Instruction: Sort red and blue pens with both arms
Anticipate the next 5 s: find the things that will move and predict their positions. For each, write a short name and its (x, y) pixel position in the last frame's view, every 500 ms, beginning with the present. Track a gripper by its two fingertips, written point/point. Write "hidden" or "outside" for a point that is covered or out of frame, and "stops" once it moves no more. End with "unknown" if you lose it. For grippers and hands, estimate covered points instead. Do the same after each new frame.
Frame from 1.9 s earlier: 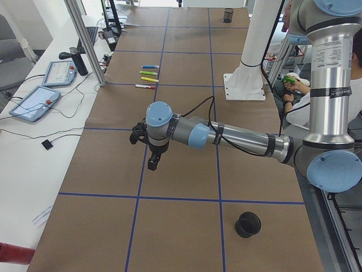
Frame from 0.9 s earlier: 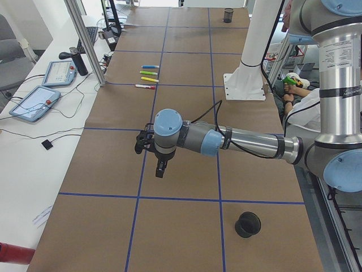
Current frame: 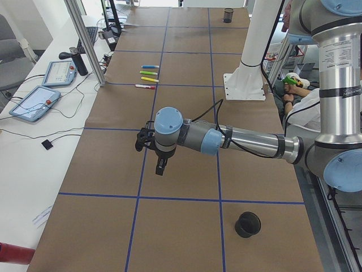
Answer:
robot's left gripper: (160, 171)/(166, 153) (158, 168)/(164, 149) (157, 165)/(164, 146) (160, 160)/(166, 142) (152, 136)/(157, 120) (147, 111)/(152, 97) (148, 96)/(152, 84) (147, 92)/(150, 82) (146, 92)/(150, 84) (148, 91)/(151, 84) (150, 91)/(153, 86)
robot's right gripper: (181, 8)/(180, 4) (181, 10)/(179, 5) (182, 10)/(180, 6) (181, 10)/(179, 6) (181, 10)/(179, 7) (182, 11)/(180, 7) (181, 13)/(178, 9) (178, 17)/(176, 12) stops

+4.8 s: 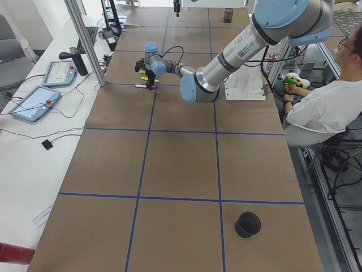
white pen with red cap: (145, 87) (144, 84) (142, 82) (137, 88) (122, 115) (108, 143) (116, 177) (138, 216) (160, 254) (187, 246) (217, 235)
robot's left gripper: (150, 90)/(152, 85) (151, 91)/(153, 87) (151, 88)/(152, 87) (146, 83)/(146, 81) (134, 102)/(135, 100) (119, 138)/(120, 136) (108, 190)/(110, 187) (124, 236)/(126, 232) (172, 258)/(173, 254) (202, 245)/(201, 241) (230, 229)/(228, 225)
robot's right gripper: (178, 19)/(176, 14) (178, 19)/(176, 15) (178, 19)/(176, 15) (178, 20)/(176, 15) (178, 20)/(176, 16) (175, 21)/(173, 17) (172, 21)/(169, 16) (170, 22)/(167, 16) (170, 23)/(168, 17) (170, 23)/(168, 18) (169, 27)/(167, 21)

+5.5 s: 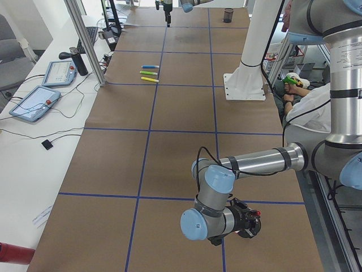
white pen with red cap: (248, 223) (252, 222) (256, 221) (258, 221) (255, 222) (252, 223) stops
robot's left gripper: (257, 217)/(255, 213) (268, 211)/(265, 208) (267, 212)/(264, 208) (269, 215)/(266, 212) (259, 226)/(249, 212) (208, 231)/(201, 208) (169, 219)/(168, 196) (157, 213)/(159, 189) (154, 207)/(156, 184) stops
robot's right gripper: (169, 29)/(167, 24) (169, 29)/(167, 24) (169, 29)/(167, 24) (168, 29)/(167, 24) (167, 30)/(165, 25) (164, 38)/(164, 33) (163, 48)/(164, 43) (163, 55)/(164, 50) (162, 59)/(164, 54) (159, 64)/(160, 58) (156, 69)/(158, 63)

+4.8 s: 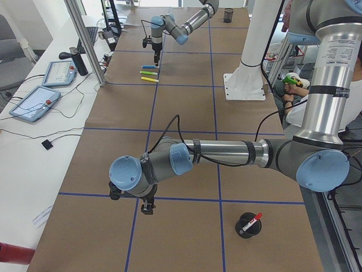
blue pen: (150, 67) (150, 67) (150, 66) (149, 58) (151, 42) (163, 26) (182, 16) (199, 11) (211, 8) (224, 4) (227, 5)
robot's left gripper: (153, 206)/(155, 182) (153, 206)/(155, 182) (153, 206)/(155, 182) (153, 206)/(155, 182) (154, 206)/(156, 183) (154, 205)/(156, 181) (153, 200)/(156, 177) (146, 184)/(151, 162) (136, 177)/(142, 155) (133, 173)/(139, 151) (130, 167)/(136, 146)
robot's right gripper: (157, 67)/(158, 62) (156, 70)/(157, 65) (157, 69)/(157, 68) (155, 62)/(155, 61) (156, 45)/(156, 44) (169, 28)/(169, 26) (188, 15)/(188, 14) (205, 10)/(204, 9) (216, 5)/(216, 4) (229, 0)/outside outside

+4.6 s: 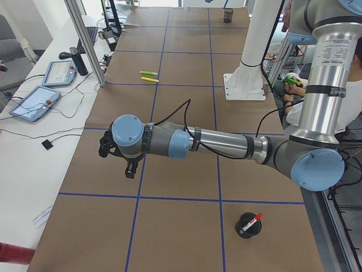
blue pen: (226, 4) (228, 5) (229, 9) (229, 14) stops
robot's left gripper: (133, 172)/(139, 151) (129, 166)/(135, 146) (128, 160)/(135, 140) (130, 161)/(136, 140) (137, 169)/(142, 148) (144, 176)/(148, 155) (147, 183)/(150, 162) (145, 182)/(149, 161) (145, 180)/(149, 160) (146, 181)/(150, 161) (148, 184)/(153, 164)
robot's right gripper: outside (234, 0)/outside (233, 4)/(233, 3) (227, 8)/(227, 5) (208, 11)/(207, 9) (191, 8)/(189, 5) (181, 7)/(179, 2) (173, 7)/(173, 2) stops

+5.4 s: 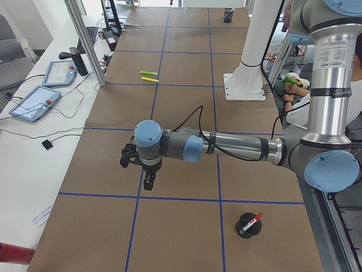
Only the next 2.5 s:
robot's right gripper: (172, 7)/(173, 3) (173, 9)/(174, 4) (174, 10)/(175, 6) (175, 10)/(176, 6) stops

